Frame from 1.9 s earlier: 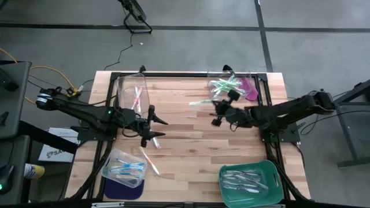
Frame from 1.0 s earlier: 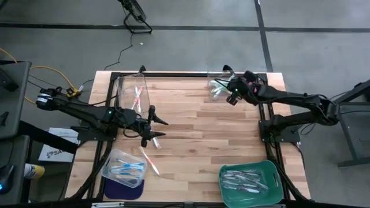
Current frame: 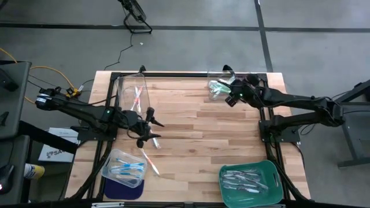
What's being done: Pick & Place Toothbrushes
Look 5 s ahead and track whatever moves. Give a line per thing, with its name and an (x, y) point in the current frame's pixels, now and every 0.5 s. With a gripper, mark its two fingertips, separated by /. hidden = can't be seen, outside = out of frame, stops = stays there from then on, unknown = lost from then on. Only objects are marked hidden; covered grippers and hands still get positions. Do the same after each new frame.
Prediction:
red toothbrush: (153, 136) (153, 136) (153, 136) (153, 136) (154, 135) (161, 134) (169, 128) (175, 119) (160, 105) (139, 95) (133, 95)
robot's left gripper: (164, 126)/(162, 135) (161, 128)/(157, 136) (154, 133)/(148, 139) (155, 134)/(150, 139) (154, 134)/(150, 137) (160, 134)/(159, 134) (174, 132)/(174, 132) (184, 128)/(184, 128) (167, 102)/(167, 102) (138, 95)/(138, 95) (135, 91)/(136, 91)
robot's right gripper: (231, 87)/(236, 82) (222, 109)/(225, 103) (221, 126)/(222, 120) (221, 127)/(222, 121) (221, 127)/(222, 121) (221, 127)/(222, 121) (218, 131)/(218, 124) (208, 138)/(208, 131) (206, 141)/(206, 134) stops

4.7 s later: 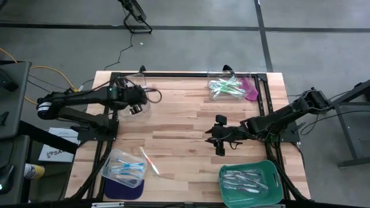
red toothbrush: (132, 92) (133, 96) (134, 101) stops
robot's left gripper: (135, 91)/(135, 92) (133, 89)/(134, 90) (131, 93)/(131, 93) (130, 92)/(134, 94) (133, 90)/(137, 93) (149, 105)/(149, 110) (160, 125)/(157, 130) (162, 145)/(159, 149) (163, 153)/(156, 160) (165, 160)/(157, 167) (163, 169)/(155, 175)

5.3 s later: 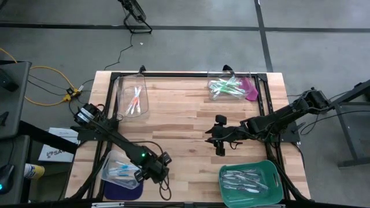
orange toothbrush: hidden hidden hidden hidden (150, 159) (154, 156) (157, 147) (154, 132) (143, 111) (134, 97) (134, 97)
robot's left gripper: (162, 169)/(154, 174) (170, 166)/(163, 172) (164, 170)/(158, 178) (163, 172)/(156, 180) (161, 172)/(158, 175) (162, 169)/(162, 169) (169, 173)/(169, 173) (158, 142)/(157, 142) (151, 119)/(151, 119) (144, 105)/(144, 105) (143, 102)/(142, 103)

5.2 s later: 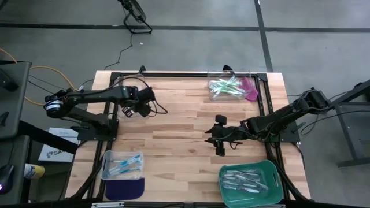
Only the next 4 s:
robot's left gripper: (145, 102)/(141, 105) (152, 105)/(148, 111) (162, 125)/(158, 132) (157, 125)/(155, 133) (150, 123)/(149, 131) (148, 118)/(149, 126) stops
robot's right gripper: (205, 141)/(205, 133) (205, 140)/(205, 133) (209, 144)/(209, 137) (224, 132)/(224, 125) (229, 124)/(228, 117) (227, 119)/(227, 114) stops

